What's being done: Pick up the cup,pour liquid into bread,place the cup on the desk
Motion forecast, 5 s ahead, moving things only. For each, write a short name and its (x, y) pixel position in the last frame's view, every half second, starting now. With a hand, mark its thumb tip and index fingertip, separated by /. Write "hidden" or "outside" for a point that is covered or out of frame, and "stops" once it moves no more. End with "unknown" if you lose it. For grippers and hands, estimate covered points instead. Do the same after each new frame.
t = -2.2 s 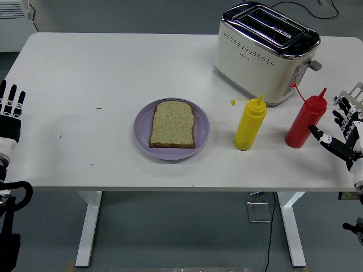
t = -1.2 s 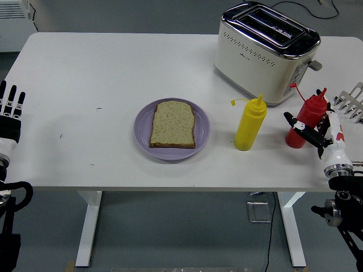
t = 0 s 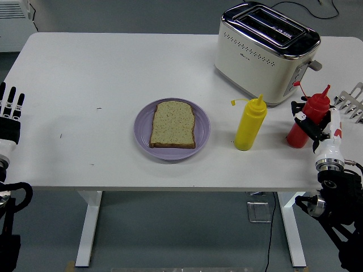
red squeeze bottle: (309, 120) (313, 122) (317, 121) (327, 104) (329, 62) (305, 34) (272, 34) (250, 40) (257, 26) (251, 29) (250, 27)
right robot hand: (293, 103)/(302, 98) (295, 103)/(303, 103) (299, 100)/(308, 103) (309, 80)/(315, 88) (300, 54)/(309, 53) (272, 47)/(285, 33) (242, 52)/(252, 30) (224, 60)/(228, 35) (230, 46)/(228, 19) (224, 49)/(226, 22) (222, 46)/(225, 19)

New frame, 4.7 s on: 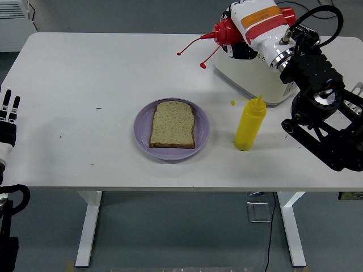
red squeeze bottle: (251, 26) (250, 28) (285, 3) (330, 14) (353, 49) (341, 93) (322, 105) (319, 112) (320, 116) stops
right robot hand: (223, 46)/(225, 19) (222, 46)/(225, 20) (248, 16)/(261, 0) (306, 3)/(318, 0) (348, 14)/(345, 35) (331, 65)/(332, 78) (308, 82)/(313, 90) (307, 88)/(310, 94) (313, 92)/(320, 84) (309, 97)/(330, 84) (326, 104)/(354, 86)

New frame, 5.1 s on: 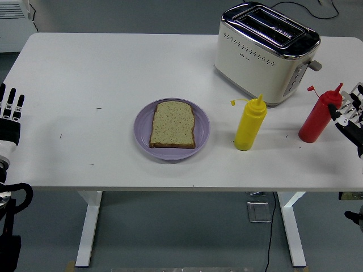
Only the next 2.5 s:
robot's right hand: (346, 94) outside outside outside outside outside

